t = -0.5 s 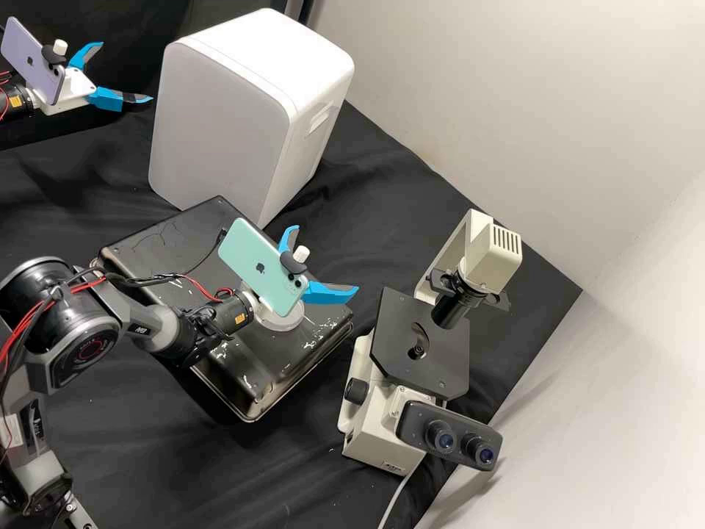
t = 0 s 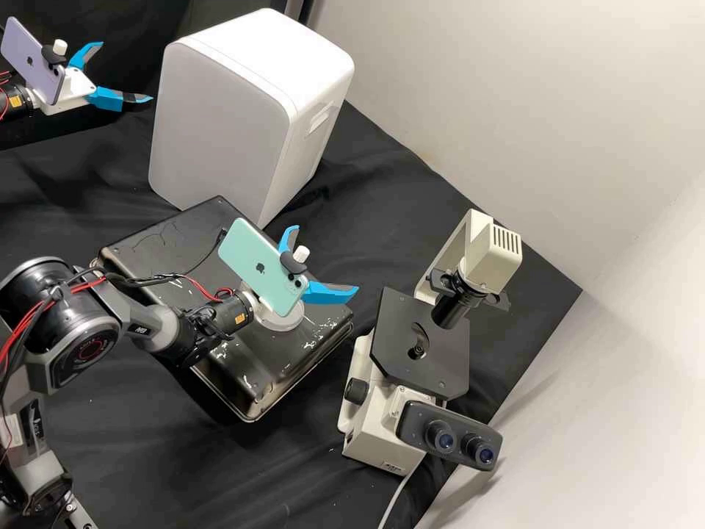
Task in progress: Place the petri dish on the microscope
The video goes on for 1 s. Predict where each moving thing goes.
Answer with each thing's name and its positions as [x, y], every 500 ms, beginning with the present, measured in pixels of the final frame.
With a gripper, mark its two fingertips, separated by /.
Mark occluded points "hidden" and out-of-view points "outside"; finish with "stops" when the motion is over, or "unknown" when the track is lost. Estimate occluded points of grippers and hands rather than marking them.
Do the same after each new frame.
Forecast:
left gripper: [104, 43]/[153, 99] [121, 60]/[157, 129] [123, 116]/[135, 192]

